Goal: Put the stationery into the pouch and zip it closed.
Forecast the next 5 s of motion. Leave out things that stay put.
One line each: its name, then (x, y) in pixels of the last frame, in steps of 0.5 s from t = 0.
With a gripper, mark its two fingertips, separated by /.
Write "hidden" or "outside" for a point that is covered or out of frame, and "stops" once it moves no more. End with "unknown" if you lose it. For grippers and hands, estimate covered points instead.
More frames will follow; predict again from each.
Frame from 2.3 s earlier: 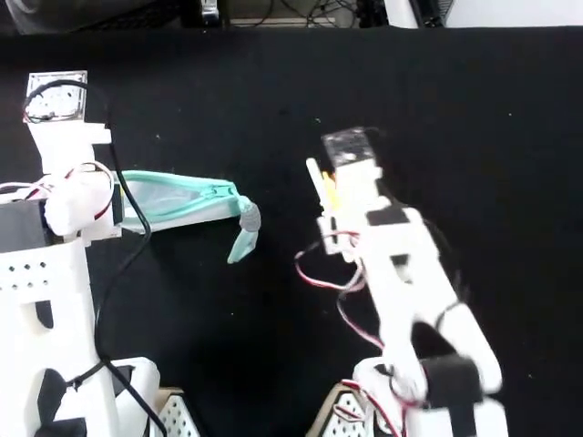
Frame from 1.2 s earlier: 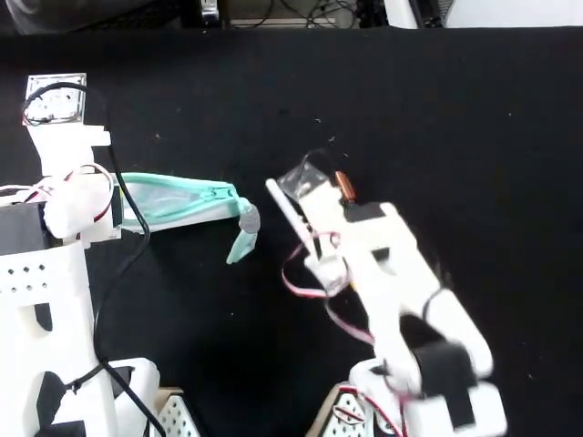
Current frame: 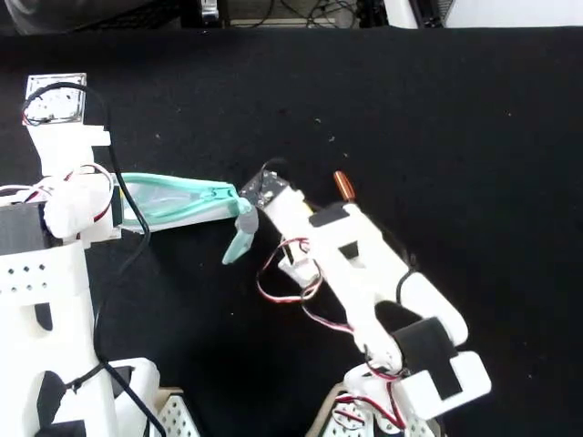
white pen: hidden (293, 265) (302, 293) hidden hidden hidden hidden hidden hidden hidden hidden
right gripper: (281, 254)/(294, 243) (298, 282)/(312, 269) (284, 295)/(298, 280) (254, 273)/(270, 254) (252, 257)/(269, 239) (260, 257)/(275, 241) (268, 256)/(282, 242) (276, 256)/(289, 244) (279, 254)/(292, 243) (281, 247)/(295, 236) (284, 224)/(298, 211)

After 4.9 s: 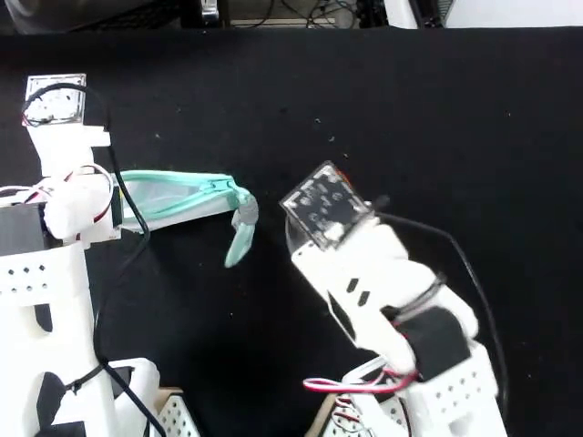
yellow pen: hidden hidden hidden hidden hidden (326, 244) (326, 244) (326, 244) (328, 245) (337, 263) (346, 290)
right gripper: (291, 228)/(306, 215) (253, 212)/(268, 196) (214, 196)/(229, 177) (186, 187)/(207, 158) (176, 187)/(209, 140) (225, 188)/(264, 141) (317, 234)/(360, 211) (314, 221)/(355, 203) (307, 205)/(335, 188) (313, 224)/(331, 212) (317, 257)/(334, 247)

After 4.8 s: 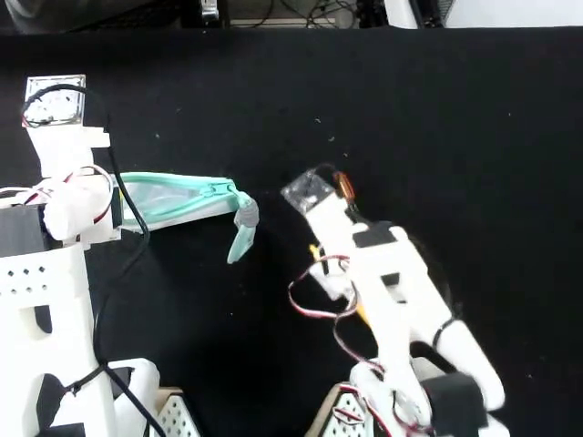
yellow pen: (345, 291) (348, 289) (348, 261) (349, 234) (308, 210) (217, 192) (187, 177) hidden hidden hidden hidden
right gripper: (316, 258)/(334, 247) (319, 257)/(332, 249) (322, 236)/(340, 226) (324, 215)/(347, 204) (285, 198)/(307, 180) (194, 187)/(213, 159) (167, 171)/(184, 148) (185, 177)/(216, 137) (281, 174)/(328, 143) (331, 166)/(377, 152) (328, 175)/(359, 164)

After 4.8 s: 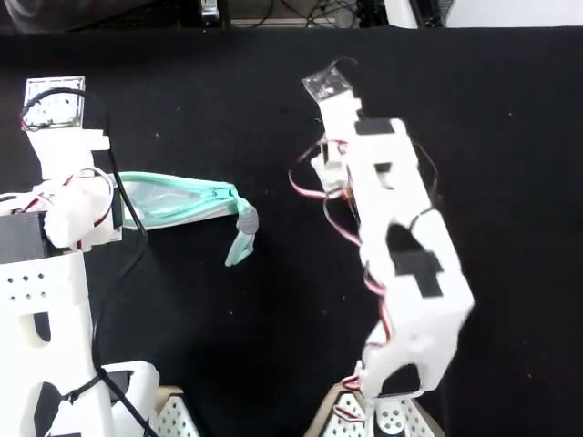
black marker with red-brown caps: (360, 223) (358, 223) (333, 202) (307, 181) (259, 187) (192, 202) (172, 196) (180, 183) hidden hidden hidden
right gripper: (324, 168)/(365, 153) (332, 186)/(349, 179) (306, 176)/(325, 166) (280, 167)/(301, 153) (232, 180)/(253, 157) (172, 204)/(191, 174) (154, 196)/(172, 170) (167, 180)/(185, 156) (195, 196)/(219, 166) (223, 213)/(253, 175) (240, 212)/(265, 181)

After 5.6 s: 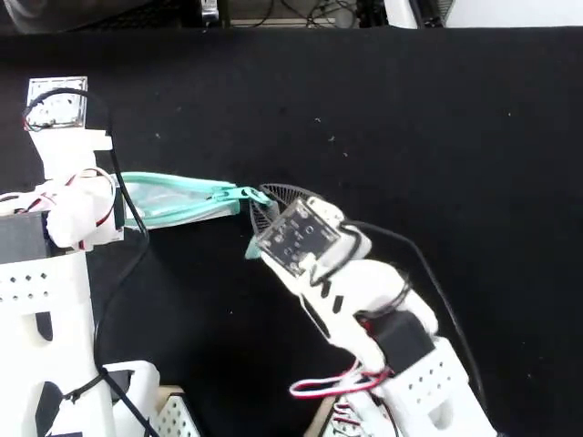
translucent teal zipper pouch: (175, 199) (173, 198) (167, 196) (162, 196) (215, 287) (222, 307) (221, 308) (221, 308) (224, 306) (231, 279) (227, 259)
white pen: hidden hidden hidden hidden (201, 302) (201, 310) (200, 311) (200, 311) (202, 310) (214, 295) (223, 279)
yellow pen: hidden hidden hidden hidden (230, 277) (228, 294) (228, 298) (228, 298) (228, 297) (228, 273) (226, 259)
black marker with red-brown caps: hidden hidden hidden hidden (242, 296) (230, 320) (227, 326) (227, 326) (228, 323) (233, 289) (235, 270)
left gripper: (109, 198)/(121, 196) (108, 198)/(119, 196) (80, 197)/(119, 188) (30, 206)/(94, 183) (136, 231)/(192, 244) (131, 215)/(187, 224) (135, 215)/(189, 222) stops
right gripper: (251, 197)/(261, 186) (242, 197)/(252, 187) (206, 160)/(215, 150) (201, 151)/(209, 142) (201, 150)/(207, 141) (273, 211)/(283, 201) (288, 289)/(308, 270) (288, 299)/(306, 284) (293, 274)/(304, 263) (305, 211)/(316, 200) (289, 170)/(300, 159)

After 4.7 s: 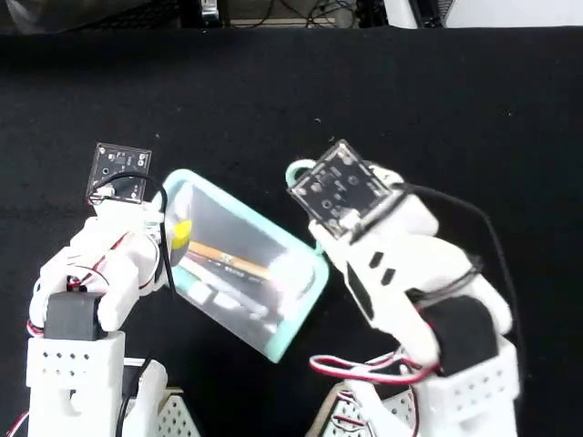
translucent teal zipper pouch: (233, 264) (223, 255) (220, 257) (217, 260) (214, 262) (220, 273) (226, 275) (227, 271) (225, 273) (223, 266) (225, 264)
white pen: (221, 286) (224, 274) (220, 273) (215, 272) (210, 271) (210, 282) stops
yellow pen: (228, 259) (224, 259) (218, 258) (212, 257) (206, 256) (209, 268) (215, 269) (218, 266) stops
black marker with red-brown caps: (234, 270) (236, 270) (232, 270) (227, 270) (223, 269) (225, 285) (230, 287) (232, 283) stops
left gripper: (138, 216)/(191, 221) (138, 216)/(191, 221) (150, 207)/(201, 220) (162, 198)/(211, 219) (175, 188)/(220, 218) (183, 184)/(205, 226) (187, 198)/(189, 239) (187, 210)/(186, 240) (178, 210)/(173, 258) (202, 194)/(191, 273) (224, 196)/(213, 268)
right gripper: (310, 197)/(320, 185) (275, 153)/(287, 141) (277, 154)/(289, 140) (279, 155)/(291, 139) (281, 156)/(292, 138) (307, 211)/(317, 194) (312, 249)/(320, 233) (302, 286)/(309, 271) (289, 314)/(294, 298) (285, 320)/(290, 303) (284, 320)/(289, 303)

